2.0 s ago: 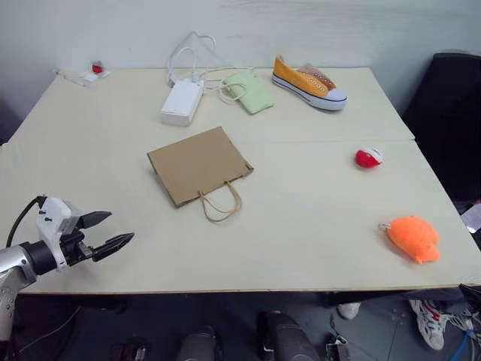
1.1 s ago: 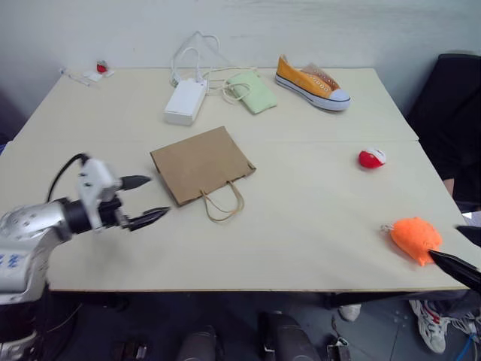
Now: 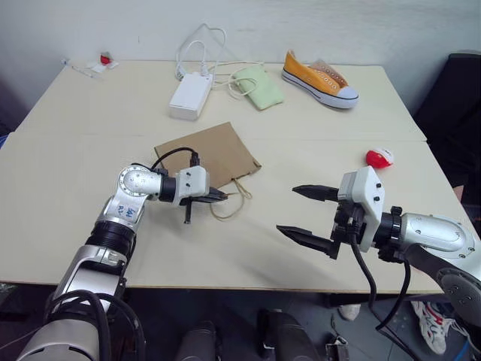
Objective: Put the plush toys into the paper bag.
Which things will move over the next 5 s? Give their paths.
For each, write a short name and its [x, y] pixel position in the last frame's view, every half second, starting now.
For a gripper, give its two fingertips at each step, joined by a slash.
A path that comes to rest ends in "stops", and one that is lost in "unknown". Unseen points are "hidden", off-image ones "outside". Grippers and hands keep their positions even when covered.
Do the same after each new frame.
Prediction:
brown paper bag: [207, 162] [219, 172] [231, 183] [231, 177] [236, 178] [235, 185] [234, 187] [232, 186] [226, 185] [234, 180] [230, 180]
orange plush toy: hidden hidden [422, 241] [422, 241] hidden [421, 240] [393, 227] [295, 192] [235, 187] [242, 185] [239, 186]
left gripper: [228, 196]/[228, 198] [242, 173]/[242, 176] [254, 152]/[254, 156] [246, 111]/[247, 114] [253, 132]/[253, 135] [257, 148]/[257, 151] [258, 150]/[258, 153] [260, 145]/[260, 148] [259, 139]/[259, 142] [256, 134]/[256, 137] [255, 133]/[255, 137]
right gripper: [276, 226]/[292, 190] [264, 218]/[274, 195] [248, 207]/[251, 200] [250, 208]/[251, 205] [312, 211]/[318, 204] [392, 238]/[411, 225] [381, 234]/[397, 221] [293, 201]/[302, 191] [228, 190]/[235, 181] [260, 174]/[282, 150] [364, 156]/[383, 147]

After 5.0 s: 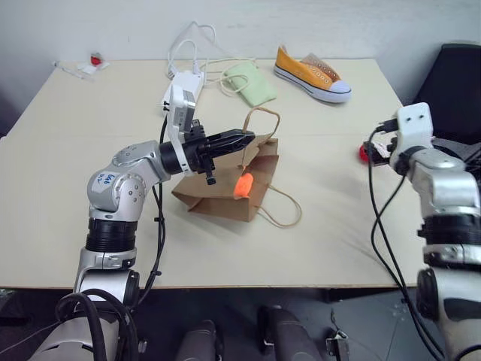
brown paper bag: [230, 180] [232, 179] [229, 179] [225, 175] [226, 172] [224, 173] [225, 172] [247, 164] [297, 183] [303, 183] [309, 185]
orange plush toy: [239, 186] [241, 185] [239, 185] [237, 182] [239, 179] [237, 180] [238, 179] [259, 171] hidden [310, 190] [315, 192]
red and white plush ball: [372, 153] [367, 154] [337, 160] hidden hidden hidden hidden hidden [288, 178] [295, 180] [299, 181]
left gripper: [255, 133]/[255, 137] [252, 132]/[252, 136] [251, 132]/[251, 136] [258, 130]/[258, 133] [256, 131]/[256, 135] [254, 130]/[254, 133] [251, 136]/[251, 139] [249, 132]/[249, 135] [269, 128]/[269, 131] [249, 131]/[258, 148] [262, 162]/[272, 191]
right gripper: [364, 156]/[383, 147] [360, 156]/[374, 150] [320, 164]/[327, 154] [254, 173]/[262, 162] [236, 178]/[253, 154] [289, 217]/[295, 215] [277, 202]/[279, 199] [313, 141]/[315, 138] [308, 140]/[310, 137] [342, 166]/[360, 153] [328, 195]/[338, 186]

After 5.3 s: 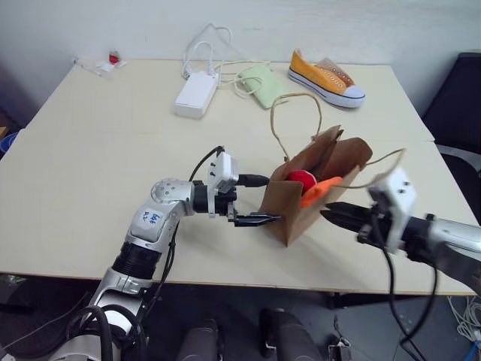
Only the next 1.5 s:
brown paper bag: [312, 186] [313, 181] [302, 186] [280, 197]
left gripper: [270, 180]/[281, 217] [281, 177]/[292, 208] [269, 181]/[277, 200] [244, 192]/[245, 195]
right gripper: [319, 212]/[325, 205] [298, 202]/[300, 200] [326, 216]/[335, 203] [382, 239]/[400, 208]

